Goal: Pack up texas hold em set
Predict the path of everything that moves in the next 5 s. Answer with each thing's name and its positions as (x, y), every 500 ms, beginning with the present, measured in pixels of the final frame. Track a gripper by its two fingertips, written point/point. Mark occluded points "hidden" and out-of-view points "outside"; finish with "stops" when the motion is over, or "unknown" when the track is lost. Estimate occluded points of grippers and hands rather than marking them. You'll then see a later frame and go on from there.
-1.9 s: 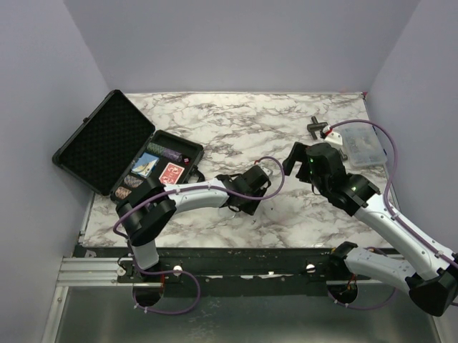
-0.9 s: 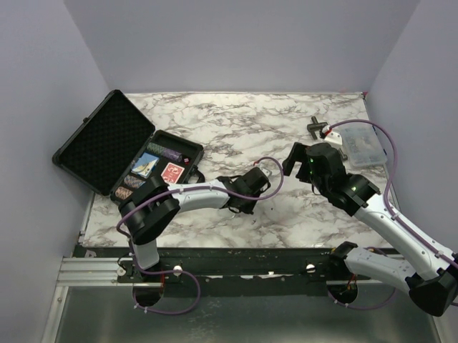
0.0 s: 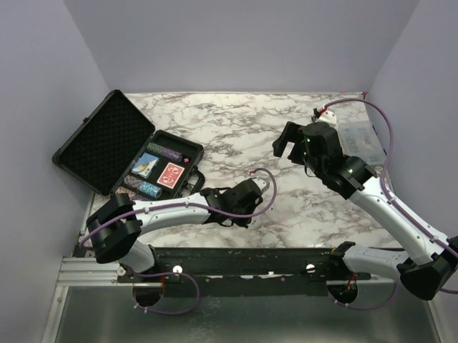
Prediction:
robot's left gripper: (248, 220)/(249, 220) (236, 217)/(237, 217) (202, 197)/(202, 197) (176, 186)/(176, 185) (163, 187)/(164, 186) (160, 187)/(160, 187) (160, 189)/(161, 188) (158, 193)/(163, 188) (150, 194)/(166, 178) (145, 184)/(166, 172) (160, 185)/(182, 182)
robot's right gripper: (275, 143)/(300, 149) (276, 141)/(301, 147) (277, 149)/(301, 154) (276, 154)/(300, 159) (275, 158)/(299, 164) (276, 160)/(299, 165) (275, 161)/(299, 167) (275, 161)/(299, 167) (275, 161)/(299, 167) (272, 163)/(296, 168) (261, 176)/(281, 182)

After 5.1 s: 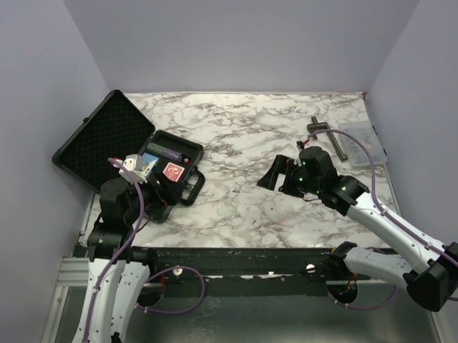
robot's left gripper: (163, 185)/(184, 184) (169, 186)/(190, 186) (169, 186)/(189, 186) (162, 185)/(184, 184) (159, 184)/(181, 184) (158, 184)/(180, 183) (158, 184)/(180, 184) (157, 184)/(180, 184) (157, 184)/(179, 183) (155, 184)/(178, 183) (144, 186)/(166, 185)
robot's right gripper: (258, 183)/(278, 189) (250, 199)/(270, 203) (227, 210)/(251, 209) (214, 210)/(238, 206) (214, 212)/(239, 207) (216, 216)/(239, 209) (218, 215)/(236, 209) (218, 214)/(233, 209) (220, 213)/(234, 208) (218, 209)/(233, 204) (199, 193)/(215, 188)

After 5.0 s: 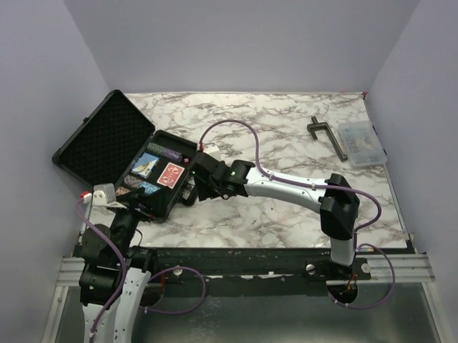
robot's left gripper: (144, 187)/(167, 185) (142, 186)/(164, 184) (129, 189)/(150, 180) (115, 197)/(134, 181) (112, 201)/(129, 183) (111, 201)/(128, 183) (112, 201)/(128, 183) (112, 201)/(128, 183) (112, 201)/(128, 183) (114, 200)/(132, 183) (121, 194)/(142, 182)
robot's right gripper: (202, 194)/(217, 189) (183, 185)/(198, 180) (176, 184)/(190, 177) (169, 181)/(183, 174) (165, 178)/(179, 170) (166, 179)/(179, 172) (165, 179)/(178, 171) (162, 179)/(178, 170) (163, 180)/(184, 168) (189, 176)/(208, 164) (200, 179)/(210, 168)

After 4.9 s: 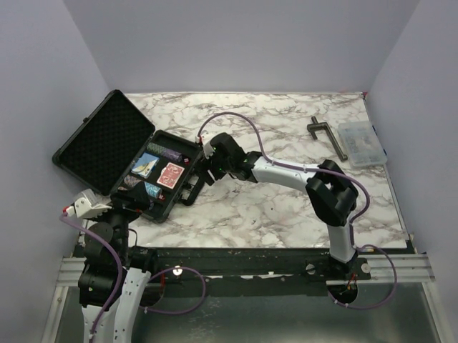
black poker case: (132, 156) (132, 156) (132, 156) (136, 157) (144, 159) (152, 160) (175, 163) (182, 164) stops
clear round dealer button: (170, 175) (170, 175) (170, 175) (173, 177) (180, 180) (187, 183) (207, 189) (213, 191) stops
small red die: (161, 197) (161, 197) (161, 197) (164, 198) (169, 201) (175, 204) (192, 209) (197, 210) stops
robot's left gripper: (120, 195)/(141, 182) (122, 194)/(143, 182) (122, 194)/(143, 182) (122, 194)/(143, 182) (122, 193)/(144, 181) (126, 191)/(148, 182) (144, 179)/(169, 176) (134, 142)/(162, 138) (109, 126)/(136, 115) (115, 111)/(136, 99) (108, 105)/(126, 93)
robot's right gripper: (201, 179)/(212, 167) (198, 180)/(205, 171) (194, 178)/(200, 171) (196, 176)/(198, 174) (199, 176)/(201, 174) (215, 185)/(217, 183) (234, 194)/(236, 192) (240, 196)/(242, 195) (239, 199)/(253, 194) (244, 200)/(261, 194) (247, 202)/(263, 196)

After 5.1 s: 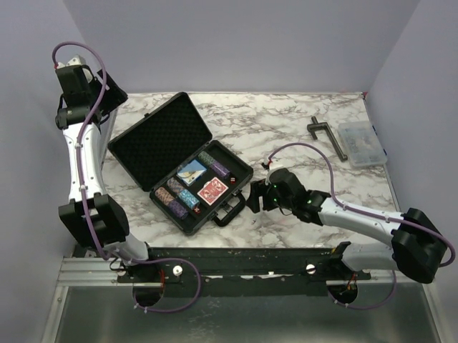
black poker case: (182, 164) (182, 164) (182, 164) (182, 164) (182, 164) (184, 164) (188, 167) (194, 173) (198, 181) (199, 183) (201, 184)
robot's left gripper: (108, 105)/(124, 94) (117, 118)/(128, 109) (123, 124)/(128, 120) (129, 126)/(133, 123) (134, 123)/(137, 121) (142, 119)/(145, 117) (155, 125)/(158, 123) (165, 140)/(169, 138) (175, 158)/(179, 157) (176, 160)/(180, 160) (174, 162)/(180, 161)
robot's right gripper: (247, 202)/(262, 197) (246, 204)/(261, 199) (245, 206)/(259, 201) (245, 207)/(259, 201) (245, 206)/(258, 201) (246, 206)/(259, 201) (229, 193)/(240, 191) (205, 169)/(214, 169) (206, 176)/(215, 176) (215, 181)/(224, 181) (228, 172)/(240, 171)

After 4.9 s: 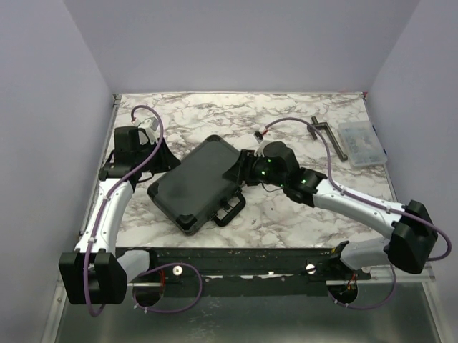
black poker case: (201, 184) (201, 184) (201, 184) (201, 184) (201, 184) (209, 184) (218, 184) stops
robot's left gripper: (175, 162)/(180, 161) (160, 162)/(175, 158) (155, 180)/(172, 168) (149, 181)/(164, 167) (149, 187)/(164, 172) (153, 189)/(169, 176) (168, 194)/(185, 184) (164, 181)/(183, 175) (191, 184)/(204, 187) (220, 195)/(223, 196) (224, 198)/(224, 198)
robot's right gripper: (224, 174)/(234, 174) (240, 180)/(254, 180) (237, 187)/(255, 187) (235, 188)/(254, 188) (235, 188)/(254, 188) (235, 188)/(254, 188) (238, 187)/(257, 187) (244, 185)/(264, 185) (257, 197)/(273, 201) (264, 207)/(274, 210) (263, 210)/(271, 212)

